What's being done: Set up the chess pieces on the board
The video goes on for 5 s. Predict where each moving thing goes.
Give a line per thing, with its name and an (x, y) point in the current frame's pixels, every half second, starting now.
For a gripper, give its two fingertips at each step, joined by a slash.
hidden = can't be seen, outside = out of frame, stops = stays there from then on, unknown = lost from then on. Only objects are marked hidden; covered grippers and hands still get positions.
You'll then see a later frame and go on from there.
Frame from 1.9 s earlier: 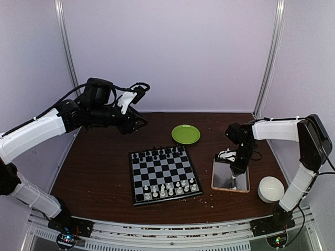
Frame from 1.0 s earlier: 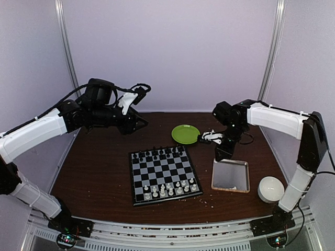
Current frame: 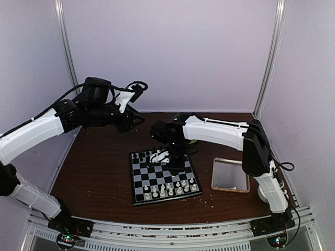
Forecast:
white chess pawn: (174, 175) (174, 176) (174, 176) (174, 176) (174, 176) (174, 176) (174, 176) (171, 174) (153, 178) (138, 185) (138, 189)
robot's left gripper: (138, 114)/(144, 120) (138, 113)/(144, 120) (143, 121)/(148, 127) (169, 160)/(172, 167) (171, 171)/(174, 176) (173, 172)/(175, 176) (174, 173)/(176, 176) (175, 173)/(176, 174) (148, 173)/(148, 174) (137, 185)/(137, 186) (138, 188)/(139, 189)
robot's right gripper: (175, 174)/(175, 173) (176, 177)/(176, 172) (207, 161)/(208, 155) (236, 157)/(242, 148) (237, 155)/(243, 146) (236, 156)/(242, 147) (236, 157)/(242, 149) (236, 158)/(242, 150) (236, 160)/(241, 151) stops

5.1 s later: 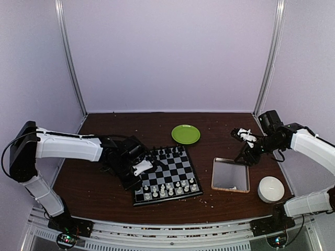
robot's left gripper: (138, 188)/(139, 189) (137, 187)/(139, 191) (143, 153)/(146, 159) (157, 112)/(161, 118) (148, 116)/(153, 122) (147, 115)/(153, 122) (148, 116)/(153, 122) (148, 116)/(154, 122) (149, 116)/(154, 123) (150, 118)/(155, 124) (152, 119)/(156, 126)
robot's right gripper: (235, 161)/(240, 152) (235, 161)/(240, 153) (239, 160)/(242, 153) (240, 181)/(240, 175) (234, 189)/(234, 185) (233, 187)/(233, 184) (233, 185)/(233, 181) (235, 188)/(235, 184) stops

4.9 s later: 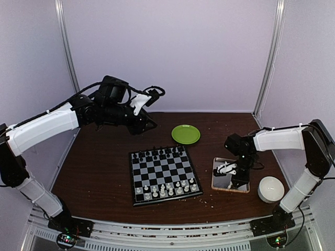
white chess rook: (230, 185) (223, 184) (218, 185) (216, 186) (216, 186) (216, 186) (216, 186) (217, 186) (218, 185) (219, 184) (220, 155)
robot's left gripper: (151, 119)/(156, 126) (152, 120)/(157, 127) (153, 121)/(157, 127) (153, 122)/(158, 128) (154, 123)/(158, 129) (154, 123)/(159, 130) (154, 124)/(159, 130) (155, 124)/(159, 131) (155, 124)/(159, 131) (155, 125)/(159, 131) (169, 133)/(174, 142)
robot's right gripper: (235, 187)/(235, 184) (231, 184)/(231, 178) (229, 185)/(229, 179) (218, 183)/(218, 178) (215, 186)/(216, 182) (214, 185)/(215, 181) (213, 186)/(214, 182) (214, 184)/(215, 180) (216, 184)/(217, 179) (217, 182)/(218, 179) (217, 155)/(218, 154)

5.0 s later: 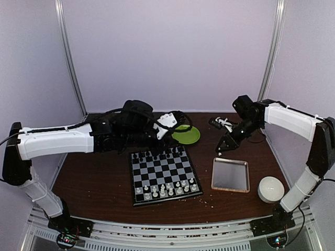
robot's left gripper: (172, 133)/(176, 141) (204, 136)/(211, 144) (209, 136)/(216, 143) (211, 135)/(218, 141) (210, 138)/(217, 143) (209, 136)/(217, 141) (210, 137)/(218, 142) (208, 138)/(216, 143) (208, 137)/(217, 142) (208, 136)/(215, 139) (212, 137)/(213, 138)
robot's right gripper: (216, 151)/(217, 150) (211, 141)/(212, 141) (212, 136)/(213, 137) stops

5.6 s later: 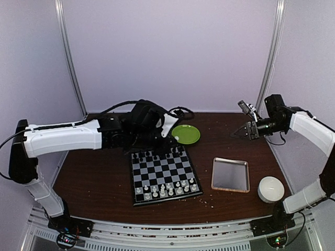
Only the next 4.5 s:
white chess rook: (176, 138) (139, 181) (135, 194) (138, 196) stops
robot's left gripper: (173, 140)/(175, 141) (134, 185)/(135, 186) (132, 197)/(133, 198) (136, 197)/(137, 198) (137, 196)/(138, 198) (136, 196)/(138, 198) (135, 197)/(138, 199) (138, 197)/(139, 199) (137, 196)/(140, 200) (131, 163)/(136, 170)
robot's right gripper: (231, 135)/(232, 134) (232, 144)/(233, 141) (232, 147)/(233, 144) (232, 149)/(233, 146) (232, 149)/(233, 147) (232, 150)/(233, 147) (232, 150)/(233, 148) (232, 150)/(233, 148) (232, 150)/(233, 148) (238, 136)/(240, 132)

